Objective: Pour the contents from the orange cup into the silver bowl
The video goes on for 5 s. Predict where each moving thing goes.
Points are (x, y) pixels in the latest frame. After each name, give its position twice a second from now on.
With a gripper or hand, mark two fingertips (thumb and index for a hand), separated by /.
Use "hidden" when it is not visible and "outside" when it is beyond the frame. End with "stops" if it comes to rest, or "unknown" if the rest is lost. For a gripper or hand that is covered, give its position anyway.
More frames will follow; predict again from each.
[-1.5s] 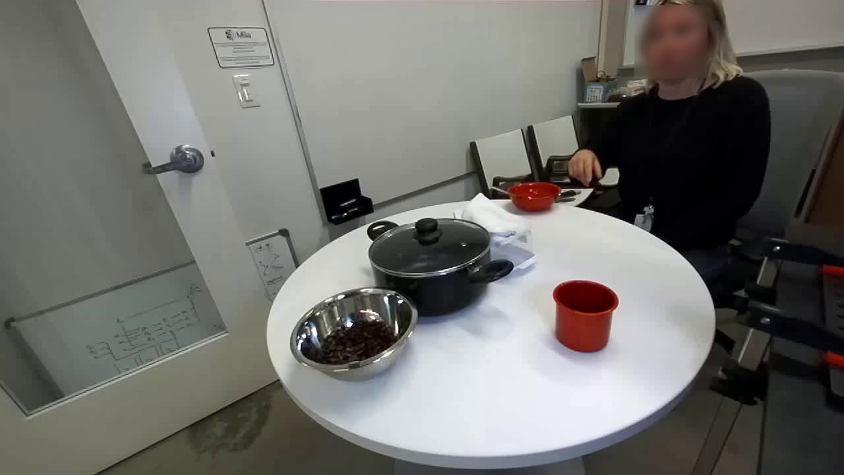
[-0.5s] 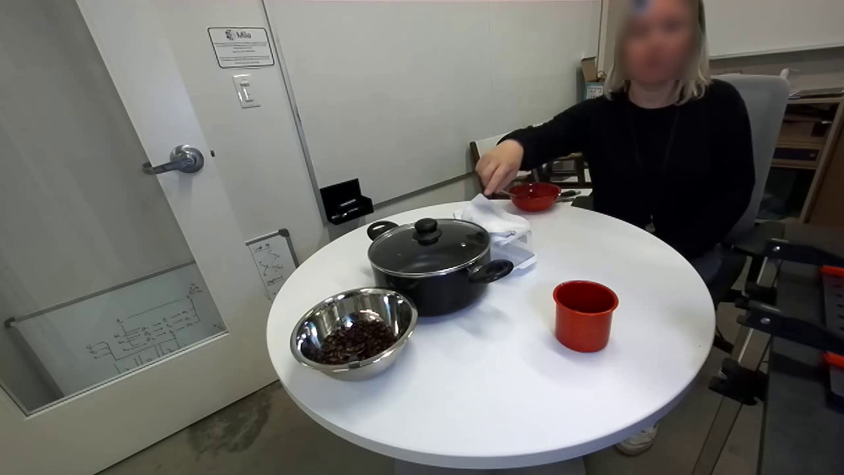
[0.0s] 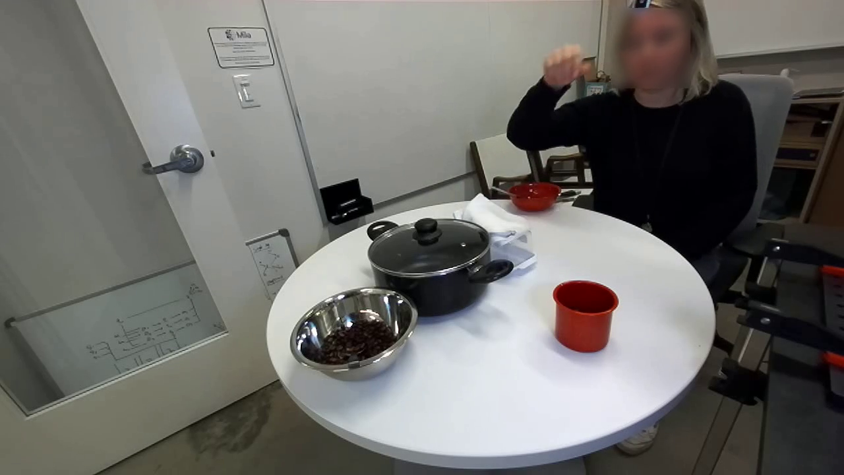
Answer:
clear holder with white napkins: (494, 234) (494, 234) (494, 234) (494, 234) (494, 234) (494, 234) (494, 234) (494, 234) (479, 226) (462, 217) (450, 211)
hand on the left: (589, 73)/(578, 55) (599, 57)/(589, 41) (609, 42)/(601, 26) (620, 32)/(615, 17) (635, 42)/(634, 28) (602, 96)/(595, 86) (561, 156)/(547, 152) (521, 216)/(499, 219) (528, 202)/(509, 206) (537, 182)/(524, 188) (552, 168)/(542, 175)

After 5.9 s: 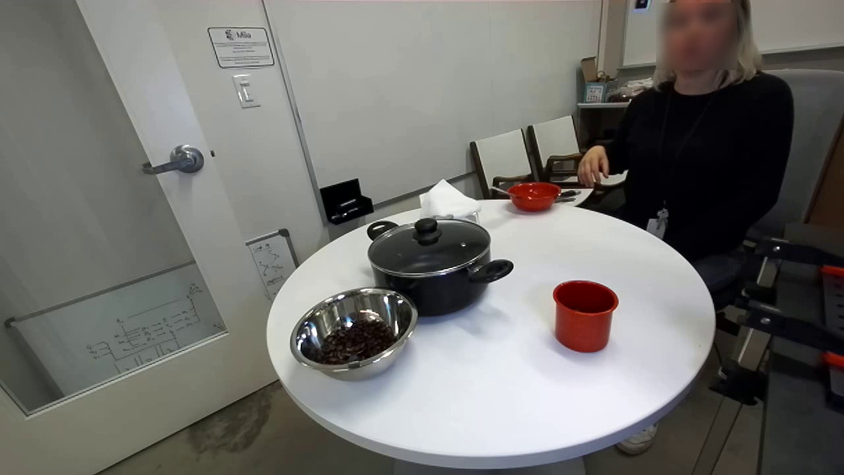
hand on the left: (605, 173)/(596, 182) (661, 190)/(649, 199) (717, 207)/(701, 215) (717, 212)/(703, 219) (709, 215)/(696, 221) (701, 218)/(690, 223) stops
hand on the right: outside outside (732, 224)/(729, 232) (727, 226)/(724, 234) (722, 228)/(718, 236) stops
gripper: (642, 5)/(639, 13) (658, 52)/(641, 50) (631, 129)/(592, 149) (642, 149)/(597, 172) (648, 164)/(609, 191) (634, 186)/(591, 199) (634, 220)/(606, 244) (631, 245)/(611, 274) (606, 239)/(579, 262) (619, 253)/(592, 279) (619, 255)/(592, 280)

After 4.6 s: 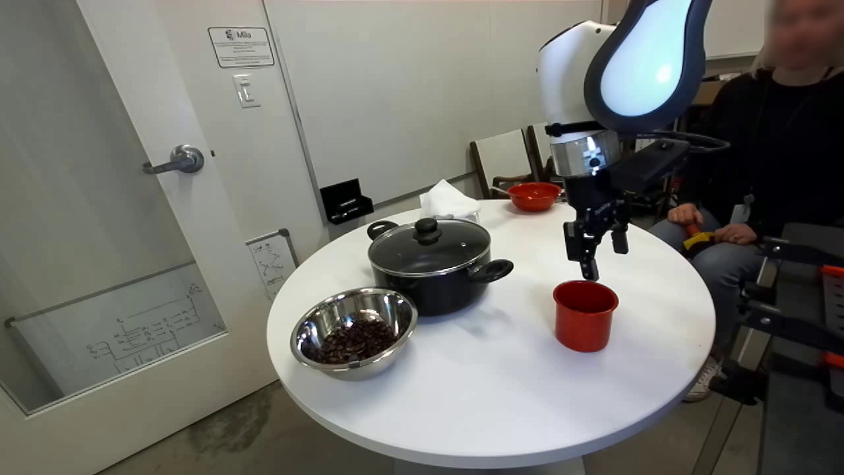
orange cup: (584, 315) (584, 315) (584, 315) (584, 315) (584, 315) (584, 315) (585, 314) (586, 309) (588, 305) (580, 309) (567, 318)
hand on the left: (700, 218)/(690, 223) (702, 218)/(691, 223) (703, 217)/(692, 223) (704, 217)/(694, 222) (714, 216)/(703, 221) (745, 214)/(735, 219) (767, 211)/(757, 216) (775, 208)/(764, 213) (784, 206)/(770, 210) stops
hand on the right: (717, 231)/(713, 239) (719, 231)/(715, 239) (720, 230)/(716, 238) (722, 230)/(718, 238) (731, 228)/(727, 236) (764, 222)/(759, 229) (787, 218)/(781, 225) (795, 217)/(789, 224) (803, 216)/(797, 222) stops
gripper: (619, 254)/(591, 279) (619, 258)/(591, 284) (613, 279)/(584, 303) (616, 270)/(583, 290) (624, 284)/(588, 301) (629, 288)/(593, 305) (631, 286)/(594, 303) (625, 294)/(596, 306) (614, 306)/(606, 310) (605, 309)/(602, 310) (596, 311)/(593, 313)

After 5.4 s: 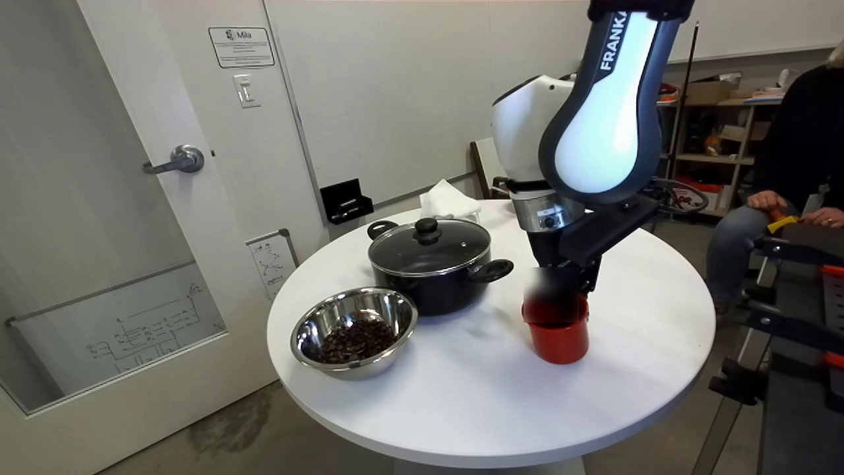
orange cup: (557, 326) (527, 310) (501, 302) (465, 284) (455, 279) (446, 276) (437, 259) (399, 265) (371, 263) (367, 279) (348, 279)
gripper: (580, 321)/(577, 323) (550, 304)/(547, 306) (524, 292)/(521, 295) (491, 276)/(488, 278) (469, 264)/(466, 267) (470, 266)/(467, 268) (459, 249)/(457, 252) (422, 253)/(419, 256) (383, 248)/(380, 250) (382, 267)/(381, 271) (358, 269)/(357, 272)

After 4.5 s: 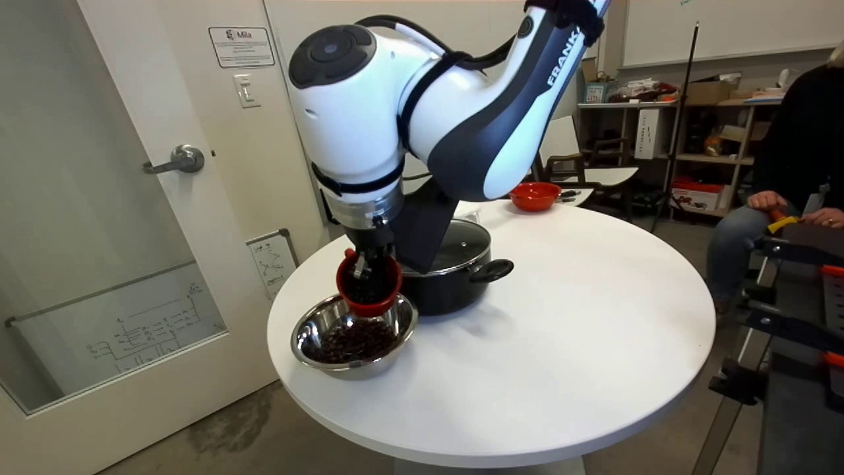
orange cup: (368, 281) (346, 279) (337, 275) (337, 275) (339, 277) (341, 279) (336, 275) (334, 267) (335, 269) (335, 274) (336, 278)
gripper: (382, 269)/(381, 272) (356, 268)/(355, 272) (342, 257)/(341, 261) (337, 251)/(336, 255) (343, 250)/(343, 254) (345, 252)/(344, 256) (338, 244)/(337, 248) (335, 233)/(334, 237) (338, 235)/(337, 239) (336, 238)/(335, 243) (338, 244)/(337, 248)

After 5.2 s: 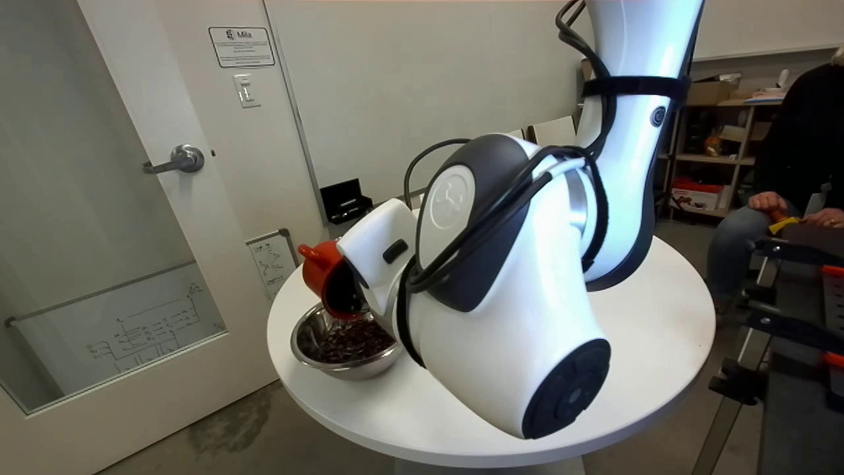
orange cup: (336, 280) (336, 280) (336, 280) (336, 280) (331, 268) (318, 269) (303, 283) (296, 279) (298, 271) (301, 263) (304, 256)
gripper: (338, 243)/(337, 247) (338, 243)/(337, 248) (338, 243)/(337, 248) (338, 243)/(337, 248) (333, 235)/(332, 239) (327, 230)/(327, 234) (302, 254)/(303, 258) (292, 249)/(293, 253) (295, 237)/(297, 241) (301, 232)/(302, 236) (300, 225)/(301, 229)

